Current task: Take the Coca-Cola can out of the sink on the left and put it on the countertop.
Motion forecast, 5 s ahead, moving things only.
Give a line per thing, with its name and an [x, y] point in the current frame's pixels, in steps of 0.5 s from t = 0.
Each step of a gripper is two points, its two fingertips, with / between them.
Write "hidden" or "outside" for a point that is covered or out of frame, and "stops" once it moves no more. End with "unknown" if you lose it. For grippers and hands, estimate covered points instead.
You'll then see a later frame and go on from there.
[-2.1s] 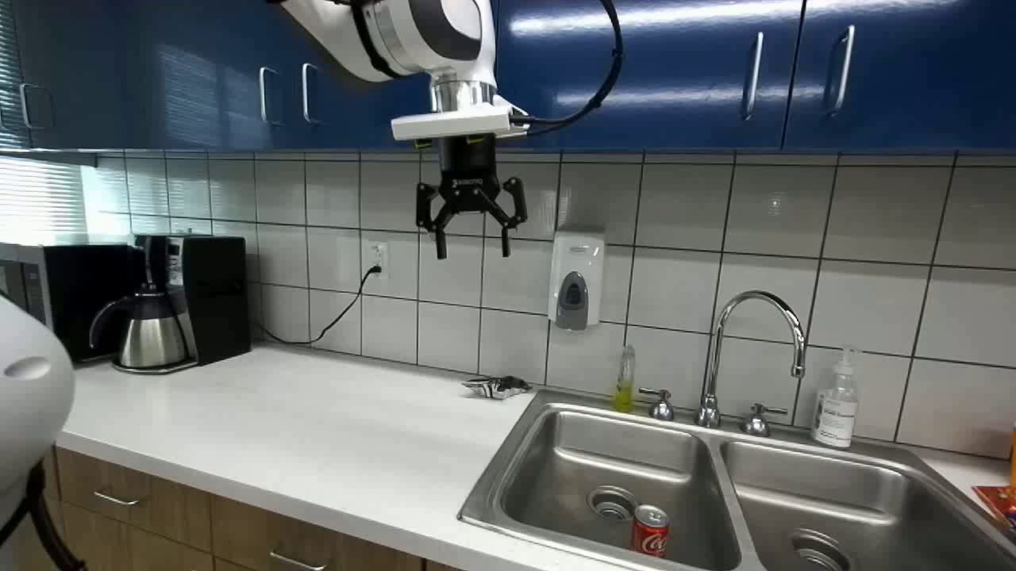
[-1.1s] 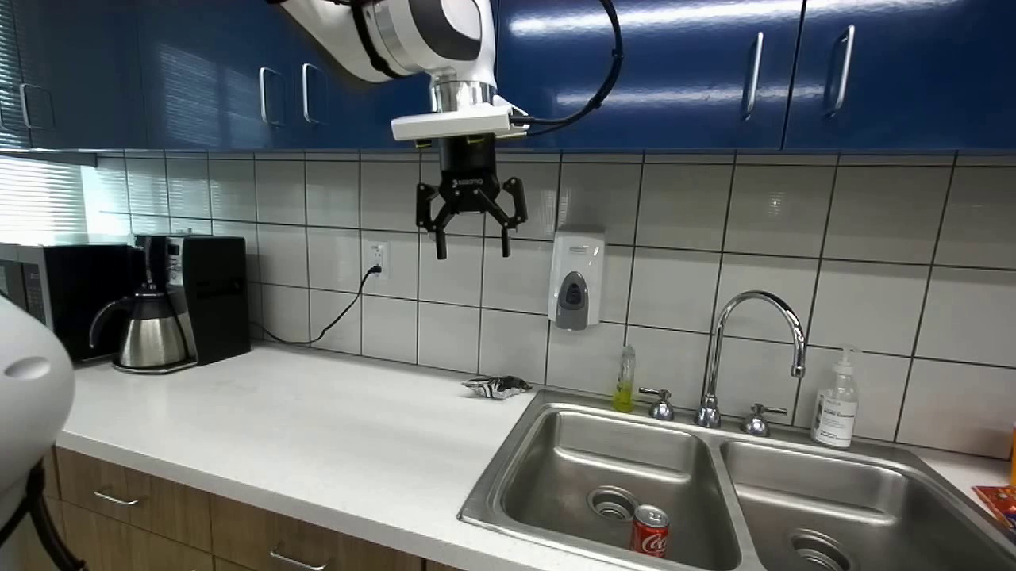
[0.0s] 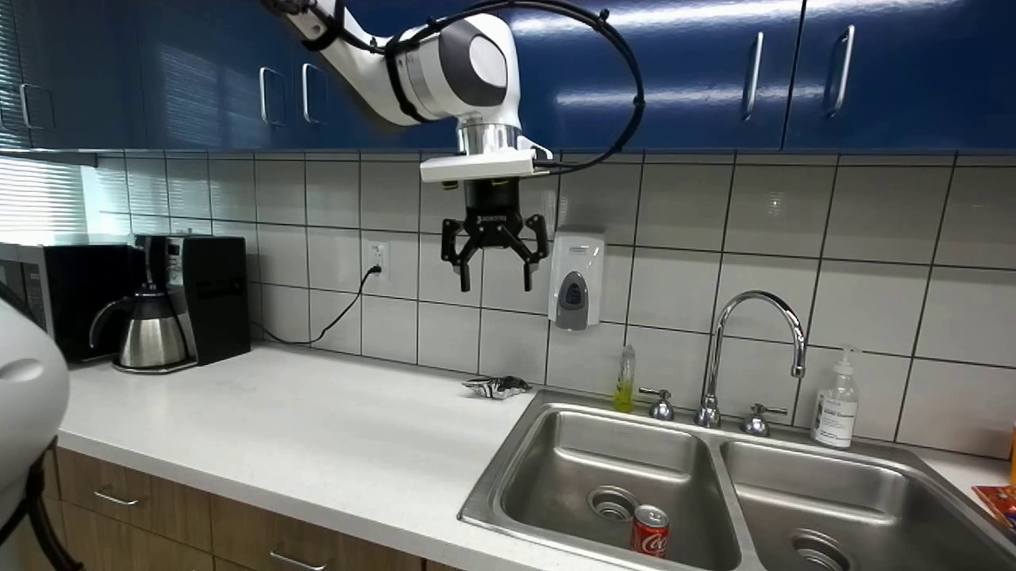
gripper: [528, 290]/[469, 291] [562, 322]/[503, 322] [600, 357]/[541, 355] [634, 397]/[576, 392] [650, 437]/[593, 429] [659, 460]/[603, 451] [669, 490]/[613, 479] [676, 511]/[620, 497] [686, 528]/[630, 513] [683, 529]/[629, 515] [680, 534]/[627, 521]

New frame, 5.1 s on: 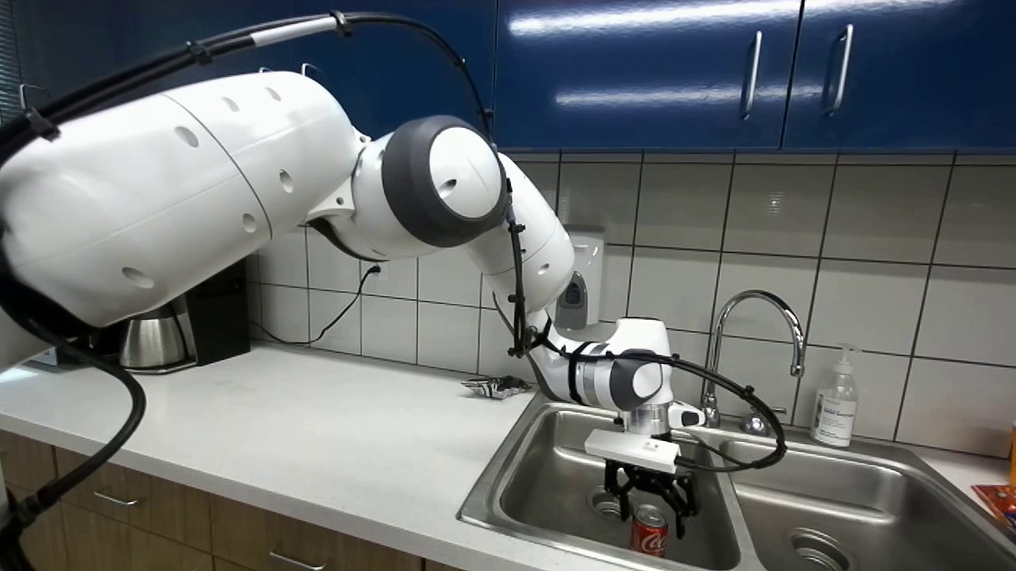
red Coca-Cola can: [649, 536] [649, 536] [649, 535] [650, 533] [652, 506] [649, 473] [629, 455] [602, 439] [560, 431] [519, 431] [481, 431]
gripper: [680, 535]/[627, 522] [679, 541]/[626, 527] [670, 544]/[633, 533] [668, 540]/[633, 531] [671, 506]/[637, 499] [668, 475]/[634, 469] [648, 456]/[614, 451] [624, 438]/[589, 434] [581, 429]/[547, 426] [539, 426]/[505, 426] [499, 424]/[466, 425]

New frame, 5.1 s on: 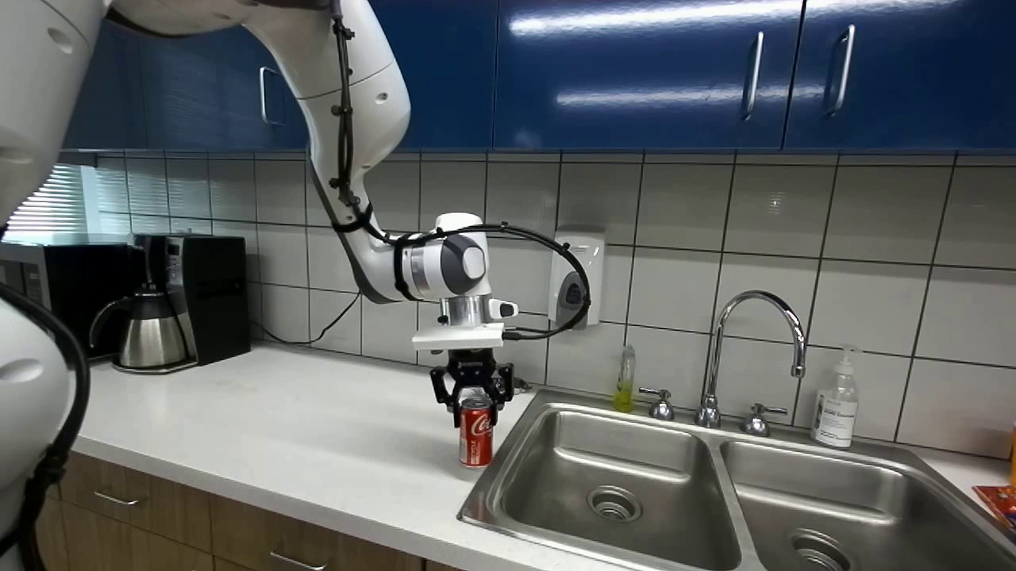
red Coca-Cola can: [476, 431] [460, 439] [450, 446] stops
gripper: [495, 424]/[461, 426] [473, 429]/[440, 431] [468, 435]/[434, 437] [467, 438]/[433, 440] [466, 443]/[431, 445] [468, 444]/[433, 446] [479, 441]/[428, 445] [480, 432]/[430, 437] [483, 410]/[433, 415] [481, 399]/[430, 405] [474, 391]/[422, 397]

